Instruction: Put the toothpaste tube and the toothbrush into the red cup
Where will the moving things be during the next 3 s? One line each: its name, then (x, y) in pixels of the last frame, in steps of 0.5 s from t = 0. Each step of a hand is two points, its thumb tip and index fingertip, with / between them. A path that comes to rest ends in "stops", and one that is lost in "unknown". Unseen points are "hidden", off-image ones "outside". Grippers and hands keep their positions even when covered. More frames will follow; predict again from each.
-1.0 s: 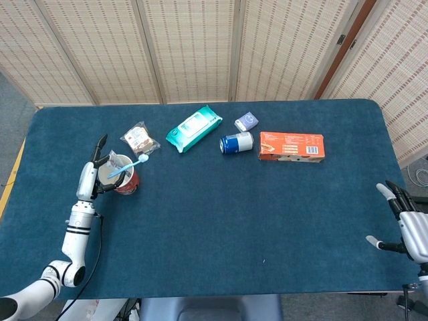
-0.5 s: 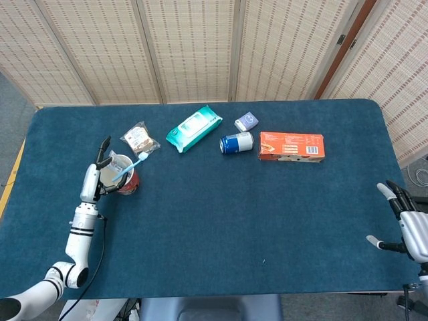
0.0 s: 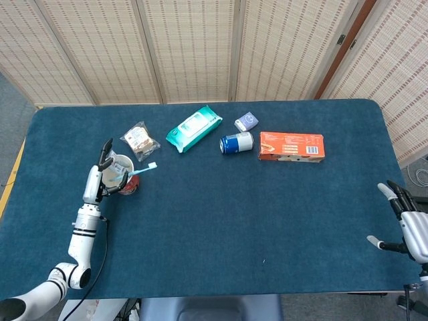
light blue toothbrush: (135, 172) (131, 171) (128, 171) (123, 166) (127, 166) stops
white toothpaste tube: (116, 166) (118, 167) (115, 169) (102, 165) (106, 169) stops
left robot hand: (126, 173)/(112, 159) (127, 176)/(113, 160) (134, 181)/(136, 168) (127, 179)/(127, 164) (119, 186)/(111, 165) (97, 200)/(98, 170) (79, 213)/(79, 177)

